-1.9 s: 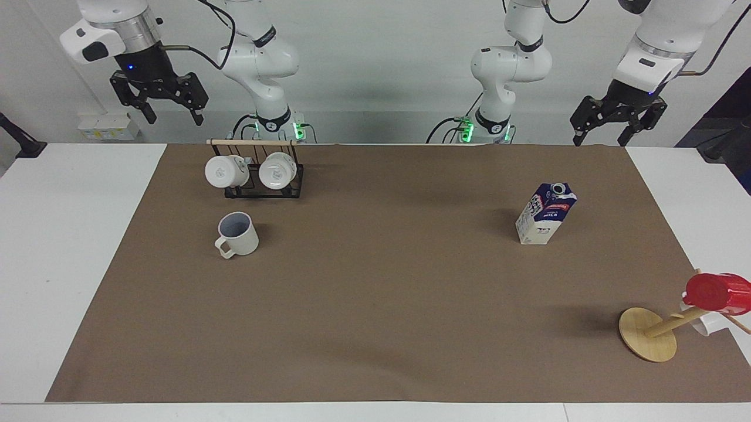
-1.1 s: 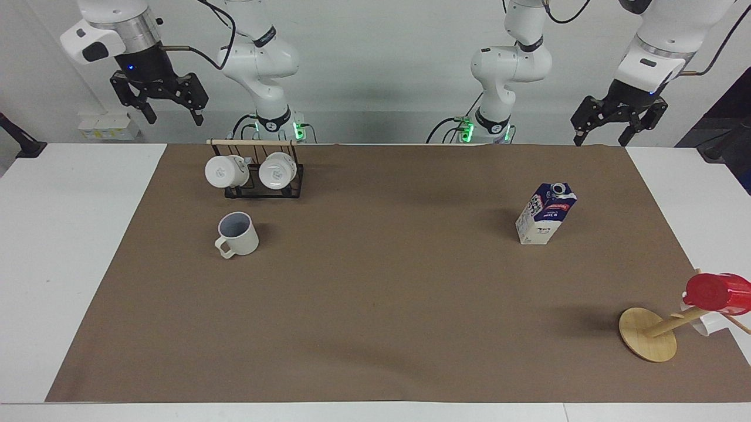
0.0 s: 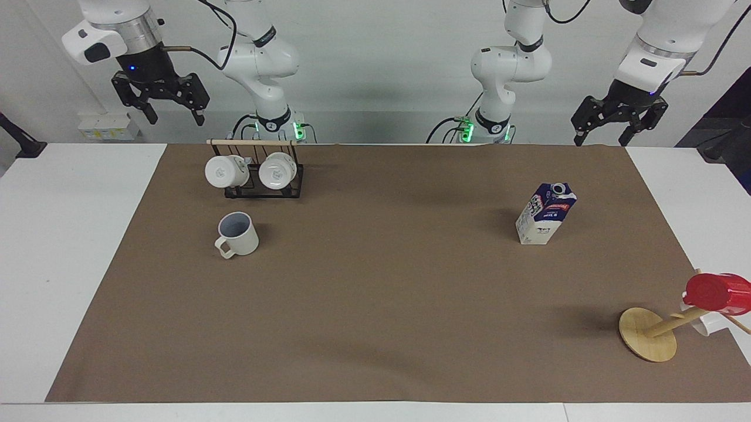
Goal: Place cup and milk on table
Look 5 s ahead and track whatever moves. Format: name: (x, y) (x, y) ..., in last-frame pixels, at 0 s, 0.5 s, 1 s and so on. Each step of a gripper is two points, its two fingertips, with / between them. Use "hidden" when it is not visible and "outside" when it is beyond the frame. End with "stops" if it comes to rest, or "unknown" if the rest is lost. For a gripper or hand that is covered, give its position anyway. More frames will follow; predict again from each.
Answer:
white mug: (237, 234) (237, 234) (237, 234) (237, 234) (237, 234) (237, 234) (235, 236) (239, 233) (273, 224) (334, 222) (365, 227)
robot's left gripper: (580, 143)/(622, 143) (580, 143)/(622, 143) (580, 143)/(622, 143) (580, 143)/(622, 143) (581, 143)/(622, 143) (580, 143)/(621, 143) (579, 143)/(620, 143) (574, 147)/(614, 146) (566, 155)/(605, 155) (560, 157)/(599, 157) (554, 163)/(592, 163)
robot's right gripper: (155, 121)/(199, 123) (159, 123)/(203, 124) (196, 168)/(237, 163) (218, 209)/(254, 196) (233, 226)/(265, 213) (236, 233)/(264, 221) (248, 231)/(252, 229) (247, 228)/(248, 228) (294, 219)/(296, 219) (355, 222)/(356, 222) (382, 225)/(383, 225)

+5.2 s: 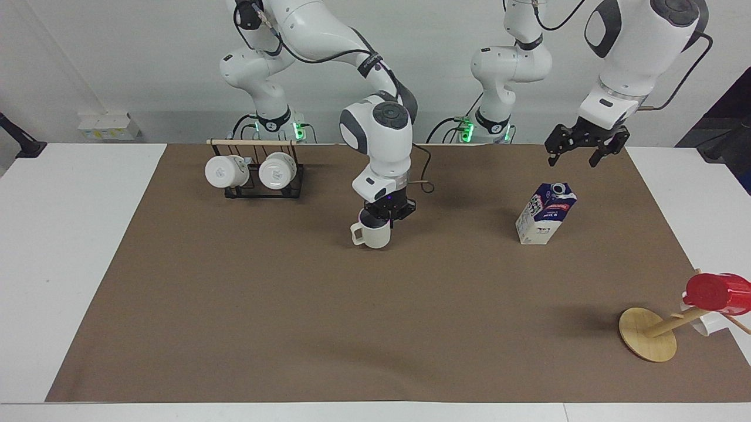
blue and white milk carton: (546, 213) (546, 213) (546, 213) (546, 213) (546, 213) (546, 213) (546, 213) (536, 213) (491, 211) (452, 217) (433, 219)
robot's left gripper: (553, 164)/(591, 164) (551, 169)/(589, 170) (549, 172)/(586, 172) (548, 173)/(585, 173) (541, 182)/(577, 183) (536, 192)/(571, 193) (544, 198)/(564, 200) (541, 198)/(557, 199) (490, 193)/(506, 193) (448, 201)/(463, 200) (430, 204)/(445, 202)
robot's right gripper: (388, 227)/(390, 227) (391, 230)/(393, 230) (382, 229)/(402, 229) (343, 209)/(379, 210) (279, 192)/(316, 193) (206, 189)/(245, 190) (176, 160)/(217, 163) (159, 133)/(202, 137) (156, 123)/(200, 125) (158, 115)/(201, 117) (160, 114)/(203, 116)

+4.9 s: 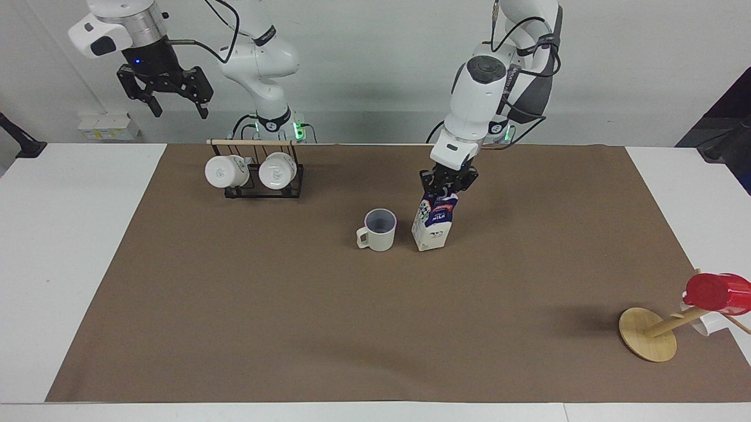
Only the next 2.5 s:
robot's left gripper: (432, 204)/(447, 202) (424, 204)/(441, 202) (417, 202)/(450, 198) (442, 170)/(477, 166) (525, 139)/(563, 140) (564, 122)/(606, 125)

